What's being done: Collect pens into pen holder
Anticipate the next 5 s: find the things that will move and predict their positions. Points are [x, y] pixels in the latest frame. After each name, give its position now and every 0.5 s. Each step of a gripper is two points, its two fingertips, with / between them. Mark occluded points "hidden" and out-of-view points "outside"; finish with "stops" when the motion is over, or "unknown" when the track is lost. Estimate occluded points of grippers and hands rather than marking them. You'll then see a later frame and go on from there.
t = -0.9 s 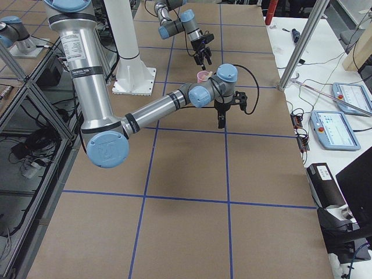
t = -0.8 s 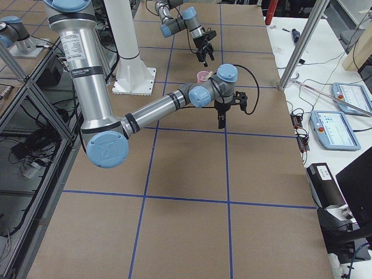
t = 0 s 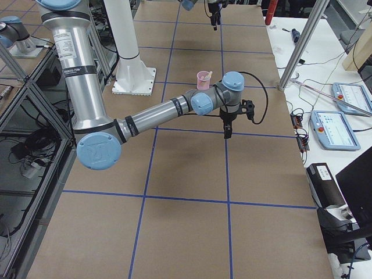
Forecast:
robot's left gripper: [220, 25]/[216, 31] [220, 8]/[217, 14] outside/[215, 4] outside/[211, 3] outside/[212, 3] outside/[211, 4] [210, 1]/[210, 5] outside/[208, 3] stops
robot's right gripper: [225, 123]/[227, 138] [226, 138]/[228, 155] [227, 152]/[230, 171] [224, 157]/[226, 176] [218, 162]/[220, 182] [219, 163]/[221, 182] [220, 163]/[221, 182] stops

